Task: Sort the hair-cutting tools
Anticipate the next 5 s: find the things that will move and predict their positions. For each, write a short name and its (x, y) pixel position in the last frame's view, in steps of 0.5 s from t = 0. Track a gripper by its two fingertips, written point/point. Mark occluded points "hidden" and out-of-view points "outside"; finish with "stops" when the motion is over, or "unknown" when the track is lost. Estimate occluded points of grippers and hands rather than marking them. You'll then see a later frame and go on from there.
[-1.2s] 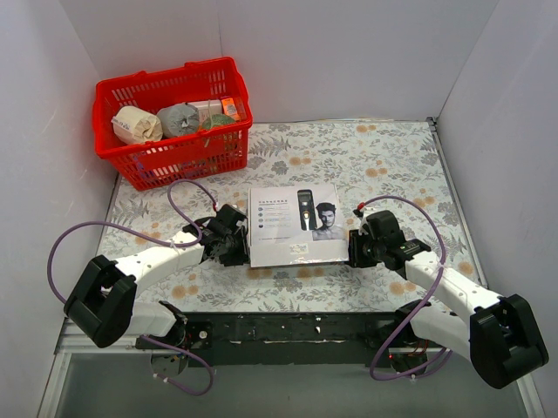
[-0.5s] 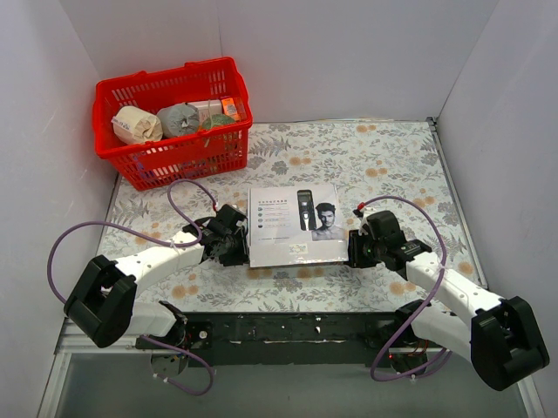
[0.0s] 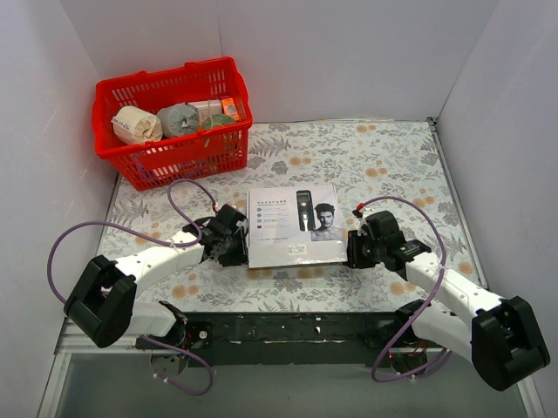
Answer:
robot's left gripper: (242, 263)/(249, 262) (241, 264)/(248, 263) (241, 264)/(248, 263) (242, 264)/(250, 262) (240, 261)/(248, 260) (239, 261)/(244, 260) (238, 256)/(241, 255) (249, 247)/(251, 246) (255, 250)/(257, 249) (254, 253)/(256, 253) (268, 197)/(270, 196)
robot's right gripper: (342, 261)/(347, 261) (341, 260)/(346, 259) (341, 262)/(347, 261) (343, 260)/(349, 260) (353, 251)/(359, 250) (347, 231)/(353, 230) (328, 248)/(329, 247) (323, 249)/(323, 249) (324, 252)/(324, 252) (326, 248)/(326, 248) (327, 244)/(330, 243)

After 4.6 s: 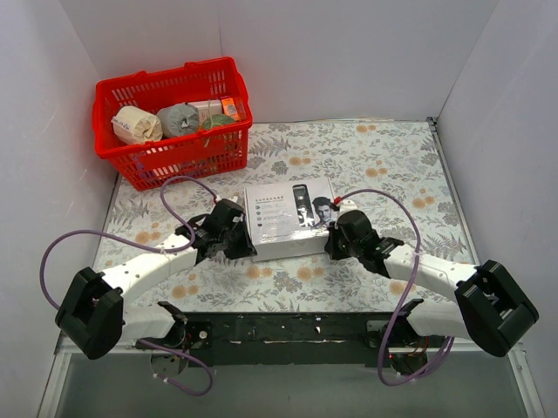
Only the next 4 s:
robot's left gripper: (255, 253)/(256, 252) (272, 187)/(274, 187) (286, 167)/(287, 167) (277, 180)/(278, 180) (275, 184)/(276, 183) (277, 182)/(278, 182) (274, 189)/(287, 187) (234, 165)/(268, 158) (202, 188)/(237, 181)
robot's right gripper: (326, 247)/(326, 247) (326, 243)/(332, 241) (312, 253)/(316, 252) (301, 251)/(301, 251) (298, 246)/(298, 246) (298, 245)/(298, 245) (317, 242)/(328, 240) (325, 219)/(355, 212) (360, 207)/(396, 204)

